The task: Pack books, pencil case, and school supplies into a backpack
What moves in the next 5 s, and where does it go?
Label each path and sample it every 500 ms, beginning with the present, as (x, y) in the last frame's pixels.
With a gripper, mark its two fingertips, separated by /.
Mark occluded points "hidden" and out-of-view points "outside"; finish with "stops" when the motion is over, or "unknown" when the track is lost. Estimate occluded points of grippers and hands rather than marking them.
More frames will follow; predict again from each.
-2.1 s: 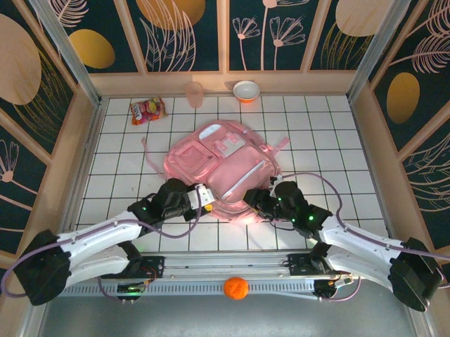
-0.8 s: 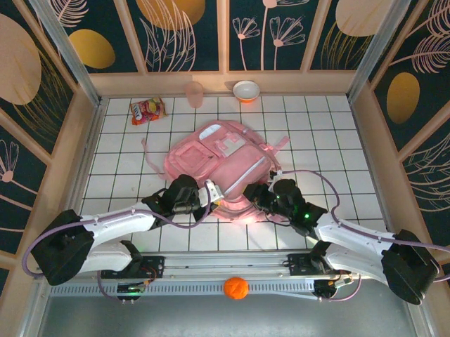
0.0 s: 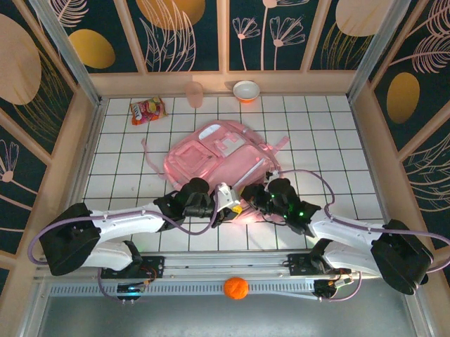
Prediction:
robot's left gripper: (241, 209)/(242, 210) (217, 179)/(222, 196) (228, 177)/(228, 191) (233, 186)/(233, 186) (232, 190)/(232, 190) (235, 191)/(235, 192) (235, 191)/(235, 192) (232, 187)/(232, 187) stops
robot's right gripper: (241, 191)/(241, 191) (252, 183)/(252, 183) (254, 179)/(254, 179) (257, 176)/(258, 177) (266, 169)/(272, 169) (243, 202)/(250, 199) (243, 200)/(250, 198) (254, 187)/(254, 187) (243, 194)/(249, 193) (237, 191)/(247, 189) (244, 185)/(244, 185)

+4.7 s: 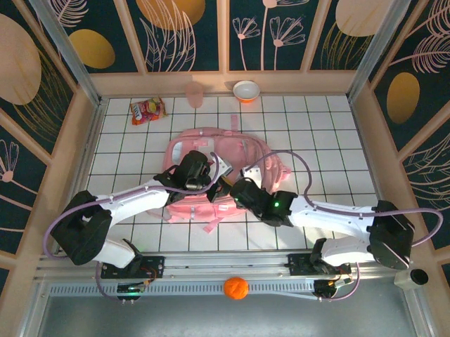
pink backpack: (220, 173) (219, 174) (217, 175) (216, 175) (217, 173) (219, 168) (218, 168) (216, 169) (215, 170) (214, 170) (208, 173)
robot's left gripper: (233, 187)/(233, 187) (234, 183)/(235, 183) (235, 183)/(235, 183) (216, 177)/(222, 181) (178, 192)/(185, 191) (176, 168)/(187, 167) (213, 162)/(220, 177) (239, 173)/(242, 190) (243, 182)/(243, 183) (241, 183)/(241, 183) (224, 189)/(224, 190)
robot's right gripper: (240, 188)/(246, 187) (248, 182)/(248, 182) (264, 175)/(264, 175) (260, 185)/(260, 185) (253, 193)/(253, 193) (251, 192)/(251, 192) (252, 190)/(252, 190) (253, 189)/(253, 189) (255, 187)/(255, 187) (254, 185)/(255, 185) (245, 193)/(245, 193)

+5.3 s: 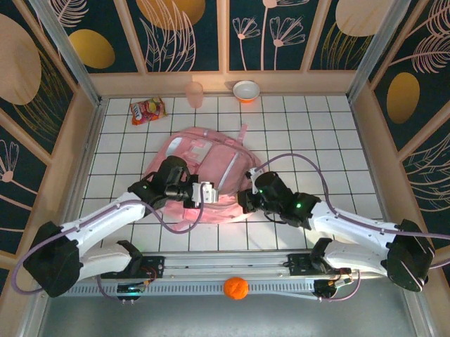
pink backpack: (204, 176) (206, 176) (206, 176) (206, 176) (221, 165) (225, 161) (224, 161) (223, 162) (222, 165) (221, 170) (217, 175)
robot's left gripper: (215, 192)/(215, 193) (197, 177)/(205, 192) (166, 187)/(180, 182) (164, 199)/(175, 190) (174, 170)/(187, 163) (186, 148)/(201, 154) (229, 179)/(232, 198) (235, 186)/(236, 190) (229, 189)/(229, 189) (216, 190)/(216, 191) (187, 180)/(191, 195)
robot's right gripper: (240, 194)/(240, 194) (245, 191)/(245, 191) (245, 193)/(245, 193) (243, 195)/(244, 195) (241, 196)/(241, 196) (244, 191)/(244, 191) (244, 191)/(244, 191) (245, 191)/(245, 191) (258, 182)/(258, 182) (265, 180)/(265, 180) (244, 195)/(244, 195)

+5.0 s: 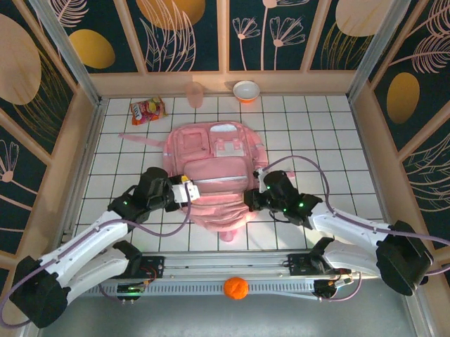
robot's left gripper: (188, 181)/(192, 195) (218, 184)/(221, 204) (237, 185)/(238, 196) (235, 189)/(236, 190) (232, 193)/(232, 193) (226, 194)/(226, 194) (218, 181)/(224, 205) (173, 161)/(197, 166) (172, 181)/(194, 179) (125, 155)/(152, 148) (116, 167)/(141, 161)
robot's right gripper: (245, 195)/(245, 195) (245, 195)/(245, 195) (245, 195)/(245, 195) (251, 188)/(251, 188) (250, 184)/(250, 184) (250, 185)/(254, 183) (261, 180)/(268, 179) (247, 173)/(267, 174) (244, 176)/(264, 179) (301, 149)/(327, 152) (297, 163)/(321, 162)

